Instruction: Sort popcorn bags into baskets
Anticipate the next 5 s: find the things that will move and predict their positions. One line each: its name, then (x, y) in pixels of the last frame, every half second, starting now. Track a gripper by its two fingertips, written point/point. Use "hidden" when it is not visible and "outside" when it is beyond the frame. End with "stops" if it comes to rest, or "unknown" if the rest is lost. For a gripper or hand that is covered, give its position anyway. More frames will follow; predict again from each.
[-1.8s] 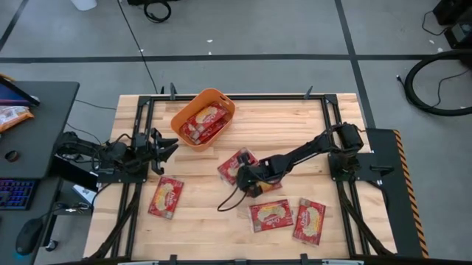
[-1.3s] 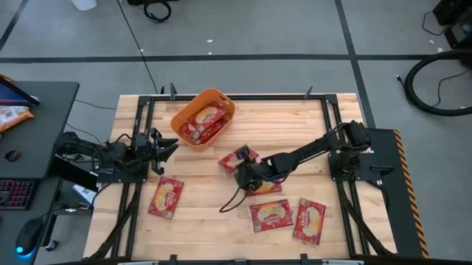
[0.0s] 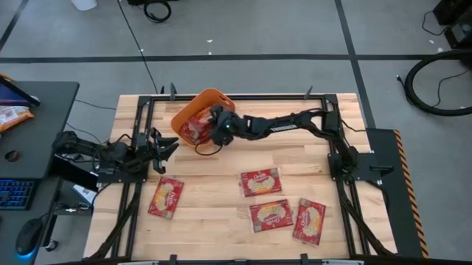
red popcorn bag: (166, 197) (166, 197) (166, 197) (166, 197) (174, 192) (205, 170) (209, 165) stops
robot's left gripper: (178, 139)/(179, 143) (179, 140)/(179, 145) (186, 156)/(185, 161) (179, 187)/(180, 191) (166, 200)/(169, 204) (213, 184)/(214, 188) (218, 180)/(219, 186) (211, 166)/(212, 172) (201, 159)/(200, 166) (198, 158)/(197, 165) (199, 173)/(198, 180)
robot's right gripper: (209, 124)/(207, 120) (196, 153)/(194, 147) (200, 173)/(198, 167) (226, 169)/(225, 164) (235, 177)/(234, 171) (233, 177)/(232, 171) (238, 179)/(237, 174) (236, 176)/(236, 171) (231, 175)/(230, 169) (215, 177)/(214, 172) (214, 177)/(212, 170)

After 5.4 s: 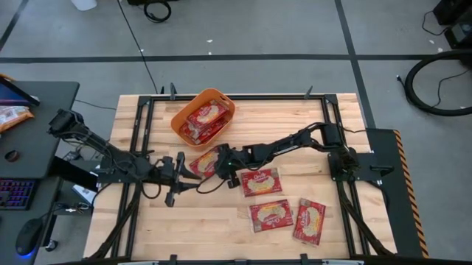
red popcorn bag: (207, 163) (208, 161) (210, 160) (213, 155) (217, 151) (215, 137) (206, 120) (201, 118) stops
robot's left gripper: (202, 179)/(200, 186) (202, 177)/(201, 184) (202, 178)/(200, 184) (199, 183)/(198, 190) (188, 174)/(186, 180) (188, 175)/(186, 180) (187, 176)/(185, 182) (198, 171)/(197, 177) stops
robot's right gripper: (217, 174)/(215, 165) (218, 178)/(214, 169) (220, 167)/(219, 162) (225, 167)/(225, 167) (232, 158)/(232, 158) (223, 137)/(222, 137) (213, 121)/(213, 121) (210, 117)/(210, 113) (230, 141)/(229, 137) (245, 165)/(244, 161) (251, 179)/(249, 173)

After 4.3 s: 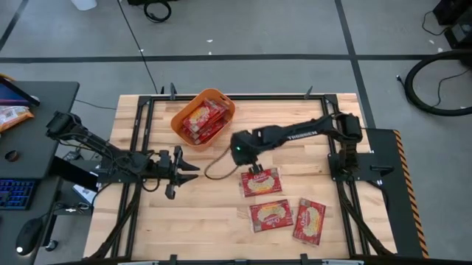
red popcorn bag: (261, 182) (261, 182) (261, 182) (261, 182) (261, 182) (259, 182) (247, 175) (233, 156) (220, 133) (206, 111) (203, 113)
robot's right gripper: (241, 160)/(240, 157) (251, 174)/(249, 170) (254, 187)/(251, 178) (260, 195)/(259, 185) (263, 194)/(262, 185) (263, 192)/(263, 191) (251, 184)/(251, 184) (237, 149)/(237, 148) (221, 124)/(221, 123) (213, 110)/(213, 110) (205, 118)/(204, 116)

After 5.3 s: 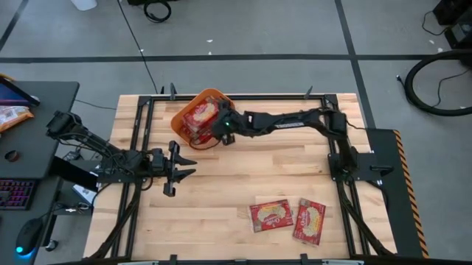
red popcorn bag: (271, 216) (271, 216) (271, 216) (271, 215) (264, 192) (259, 176) (260, 176) (260, 177) (260, 175) (259, 166) (244, 147)
robot's right gripper: (214, 122)/(214, 116) (244, 189)/(241, 183) (270, 215)/(266, 209) (281, 217)/(279, 211) (270, 179)/(268, 174) (268, 178)/(267, 174) (271, 189)/(269, 184) (269, 189)/(266, 181) (268, 184)/(267, 179) (267, 178)/(267, 177) (256, 151)/(256, 151)

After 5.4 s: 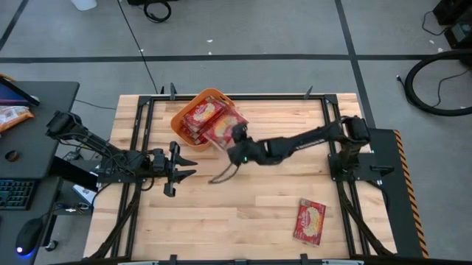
red popcorn bag: (225, 128) (209, 116) (198, 115) (201, 114) stops
red popcorn bag: (310, 222) (310, 222) (310, 222) (310, 222) (310, 222) (310, 222) (306, 214) (285, 180) (269, 156) (267, 156) (265, 155)
robot's left gripper: (198, 164)/(197, 170) (190, 172)/(188, 179) (190, 168)/(189, 175) stops
robot's right gripper: (233, 135)/(233, 134) (219, 122)/(219, 121) (204, 117)/(203, 116) (216, 124)/(215, 119) (259, 168)/(258, 161) (305, 200)/(304, 194) (311, 216)/(311, 210) (277, 168)/(277, 162) (265, 161)/(265, 155) (285, 159)/(282, 153) (278, 161)/(275, 155)

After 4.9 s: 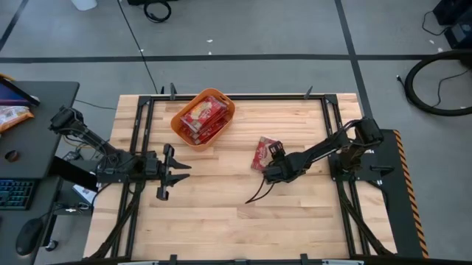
red popcorn bag: (265, 155) (264, 154) (263, 153) (262, 155) (257, 155) (253, 148) (248, 145) (240, 145) (232, 141) (223, 137) (208, 117)
robot's right gripper: (279, 160)/(276, 154) (272, 163)/(268, 158) (271, 163)/(270, 161) (269, 161)/(269, 161) (263, 156)/(263, 156) (259, 149)/(259, 149) (256, 146)/(256, 146) (247, 144)/(247, 144) (241, 140)/(241, 140) (234, 138)/(234, 138) (220, 121)/(220, 121)

